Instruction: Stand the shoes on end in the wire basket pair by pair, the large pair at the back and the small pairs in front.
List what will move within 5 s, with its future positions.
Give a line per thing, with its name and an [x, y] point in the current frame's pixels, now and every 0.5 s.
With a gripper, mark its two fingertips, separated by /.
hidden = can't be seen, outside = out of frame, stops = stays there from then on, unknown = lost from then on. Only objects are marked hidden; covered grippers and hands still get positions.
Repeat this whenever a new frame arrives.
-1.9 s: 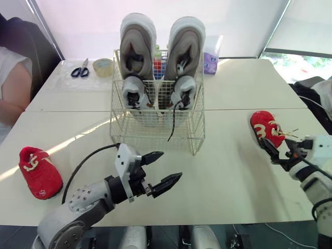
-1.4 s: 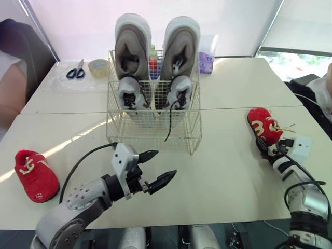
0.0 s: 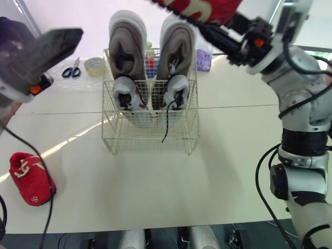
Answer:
small red shoe: [196, 4] [169, 19] [141, 34] [126, 19] [127, 10] [146, 18] [175, 46] [201, 96] [185, 114] [168, 124] [160, 126]
left gripper: [70, 36]/[83, 31] [87, 40]/[96, 31] [103, 43]/[110, 31] [102, 23]/[103, 13] [107, 16]/[105, 6] [123, 48]/[129, 42] [133, 100]/[146, 107] [133, 136]/[145, 146] [131, 139]/[144, 149] [127, 129]/[141, 137] [91, 130]/[102, 135]
right gripper: [197, 25]/[218, 9] [183, 46]/[203, 22] [169, 68]/[187, 35] [170, 31]/[176, 20] [174, 0]/[174, 6] [183, 0]/[188, 4] [203, 32]/[208, 29] [209, 90]/[213, 73] [192, 113]/[193, 92] [188, 119]/[189, 94] [201, 133]/[196, 106]

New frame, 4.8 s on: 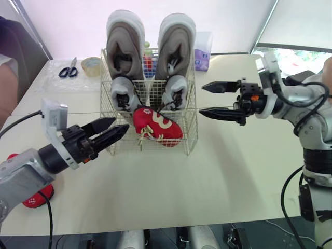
small red shoe: [34, 178] [34, 178] [34, 178] [26, 160] [6, 114] [101, 53] [105, 83] [111, 89] [117, 94] [118, 104] [120, 114]
left gripper: [116, 118]/[130, 125] [53, 149]/[60, 151] [16, 170]/[20, 170] [19, 175]/[22, 177] outside [87, 54]/[94, 56] [92, 85]/[96, 87] [98, 89]/[103, 92] [104, 94]/[109, 98] [101, 114]/[110, 118] [97, 134]/[111, 139]
right gripper: [199, 111]/[201, 88] [205, 167]/[189, 134] [203, 198]/[179, 160] [193, 190]/[174, 155] [187, 180]/[172, 147] [198, 150]/[190, 122] [198, 143]/[193, 119] [195, 140]/[191, 116] [192, 136]/[189, 114] [193, 140]/[190, 119] [194, 144]/[191, 123]

